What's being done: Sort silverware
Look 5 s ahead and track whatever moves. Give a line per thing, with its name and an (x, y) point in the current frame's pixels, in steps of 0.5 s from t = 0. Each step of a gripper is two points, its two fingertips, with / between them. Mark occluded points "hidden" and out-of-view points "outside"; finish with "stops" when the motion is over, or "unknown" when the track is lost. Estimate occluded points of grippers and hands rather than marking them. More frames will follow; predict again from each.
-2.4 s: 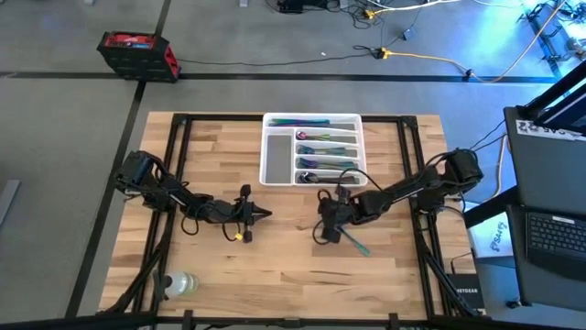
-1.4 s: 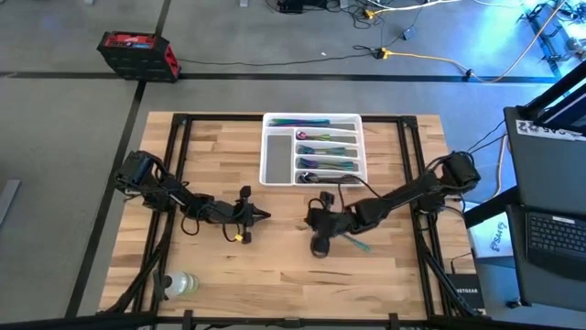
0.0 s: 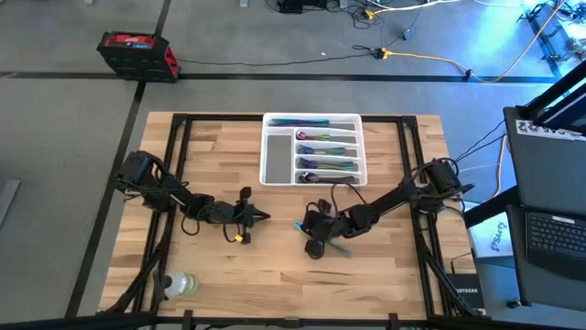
robot's left gripper: (271, 217)/(271, 217) (280, 232)/(280, 232) (299, 240)/(299, 240) (309, 239)/(309, 239) (309, 237)/(309, 237) (309, 238)/(309, 238) (309, 238)/(309, 238) (308, 238)/(308, 238) (308, 239)/(308, 239) (311, 243)/(311, 243) (316, 229)/(316, 229)
robot's right gripper: (302, 229)/(302, 229) (295, 231)/(295, 231) (333, 251)/(333, 251) (350, 259)/(352, 247) (339, 262)/(345, 241) (338, 256)/(343, 241) (332, 255)/(336, 244) (333, 253)/(337, 243) (335, 248)/(337, 244) (335, 246)/(336, 244) (332, 242)/(333, 240)

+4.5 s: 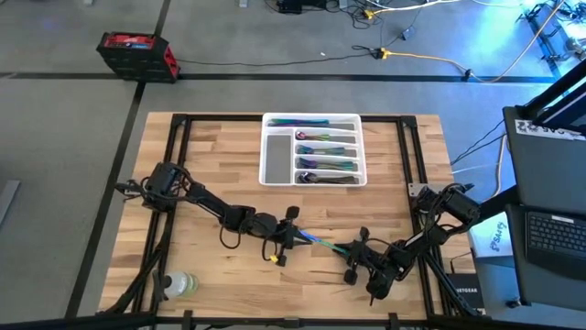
iridescent knife: (324, 243) (326, 237) (322, 208) (310, 155) (304, 124) (299, 119) (298, 121) (299, 122) (296, 124) (287, 132) (279, 138)
white cutlery tray: (313, 149) (313, 149) (313, 149) (313, 149) (313, 149) (313, 149) (313, 149) (313, 149) (312, 152) (303, 160) (297, 166)
robot's left gripper: (311, 243)/(311, 243) (316, 229)/(316, 229) (313, 210)/(313, 210) (293, 197)/(293, 197) (278, 186)/(278, 186) (274, 166)/(274, 166) (274, 162)/(274, 162) (281, 165)/(281, 165) (273, 187)/(273, 187) (257, 198)/(257, 198) (259, 206)/(259, 206)
robot's right gripper: (335, 246)/(336, 244) (332, 242)/(333, 240) (329, 219)/(330, 217) (324, 162)/(325, 160) (319, 126)/(320, 124) (313, 116)/(313, 115) (312, 120)/(312, 117) (307, 105)/(310, 97) (313, 112)/(316, 105) (311, 138)/(313, 131) (306, 159)/(307, 150)

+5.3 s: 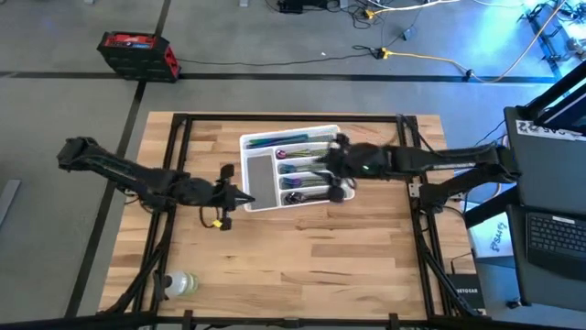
robot's left gripper: (255, 199)/(255, 199) (243, 197)/(243, 197) (230, 193)/(230, 193) (229, 190)/(229, 190) (229, 186)/(229, 186) (231, 187)/(231, 187) (231, 180)/(231, 180) (226, 179)/(226, 179) stops
robot's right gripper: (310, 169)/(311, 160) (341, 188)/(341, 180) (352, 190)/(352, 183) (362, 183)/(362, 182) (364, 184)/(364, 184) (362, 182)/(362, 182) stops

